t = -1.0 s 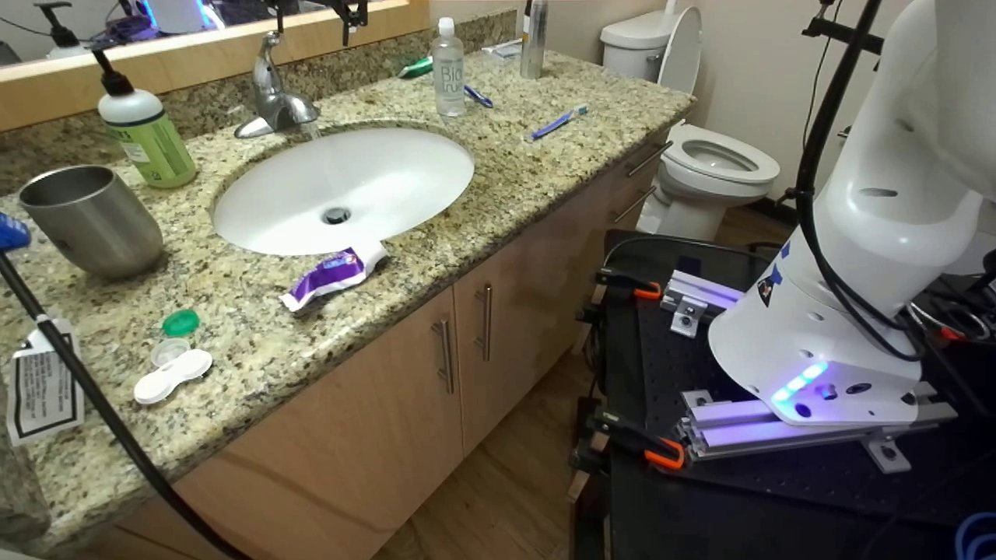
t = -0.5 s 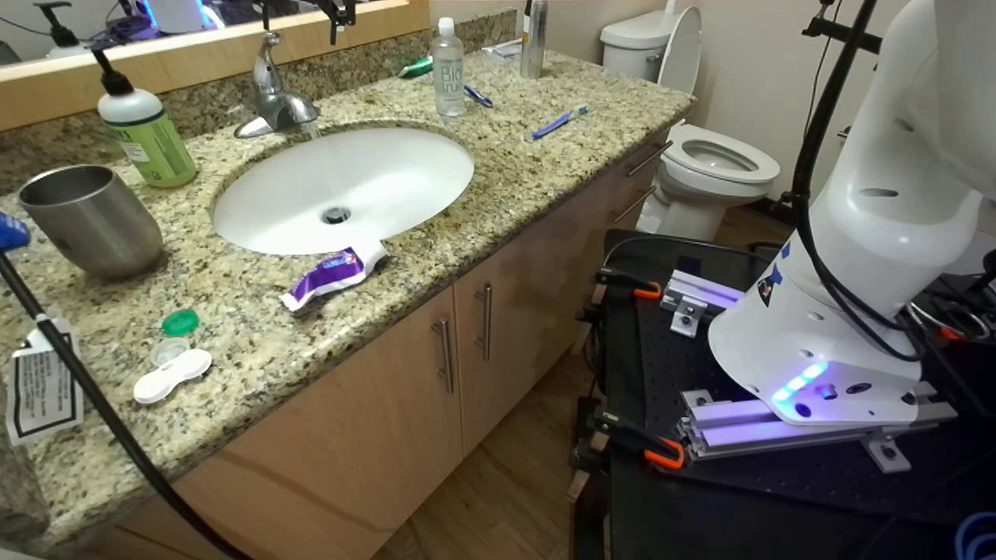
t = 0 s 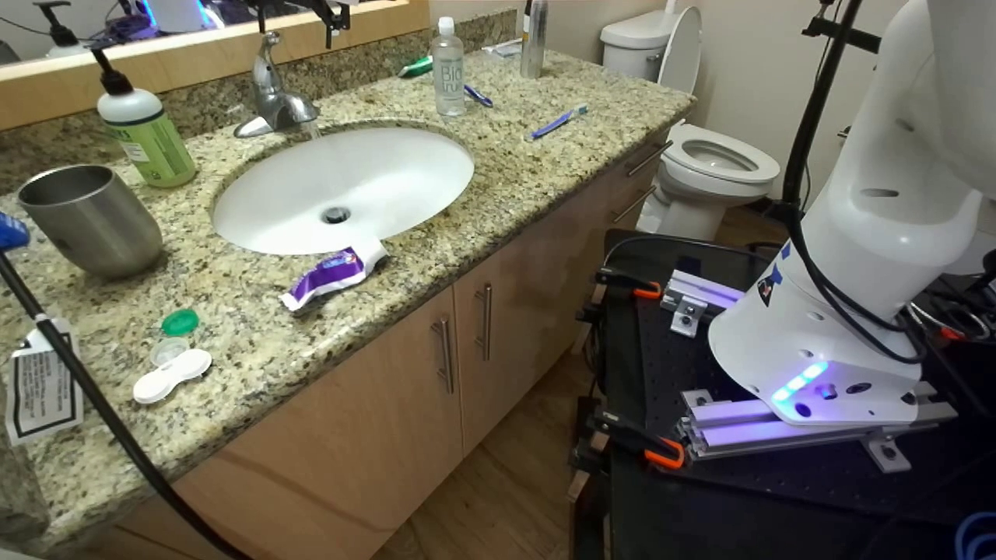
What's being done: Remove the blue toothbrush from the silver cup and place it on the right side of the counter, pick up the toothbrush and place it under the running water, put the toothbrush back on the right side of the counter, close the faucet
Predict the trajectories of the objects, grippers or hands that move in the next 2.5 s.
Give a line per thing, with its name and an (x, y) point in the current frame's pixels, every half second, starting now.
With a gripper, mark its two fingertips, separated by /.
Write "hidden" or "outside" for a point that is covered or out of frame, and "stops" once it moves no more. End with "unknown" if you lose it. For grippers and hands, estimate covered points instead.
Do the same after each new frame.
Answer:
gripper: (325, 42)/(266, 28) (335, 74)/(277, 68) (325, 55)/(265, 43) (323, 41)/(262, 25) (331, 45)/(272, 30) (332, 47)/(273, 32)

